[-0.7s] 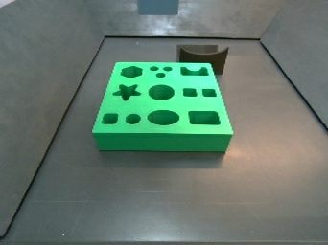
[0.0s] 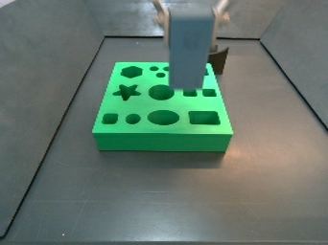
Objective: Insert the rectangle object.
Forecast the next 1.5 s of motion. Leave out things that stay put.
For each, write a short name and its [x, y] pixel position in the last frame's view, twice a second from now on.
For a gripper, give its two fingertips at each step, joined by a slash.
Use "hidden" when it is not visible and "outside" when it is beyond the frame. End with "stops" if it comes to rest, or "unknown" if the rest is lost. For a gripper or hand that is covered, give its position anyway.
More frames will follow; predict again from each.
blue rectangular block: [189, 48] [202, 87] [209, 91] [211, 107]
robot gripper: [167, 45]/[213, 47] [183, 85]/[223, 86] [190, 89]/[229, 90] [193, 105]/[229, 106]

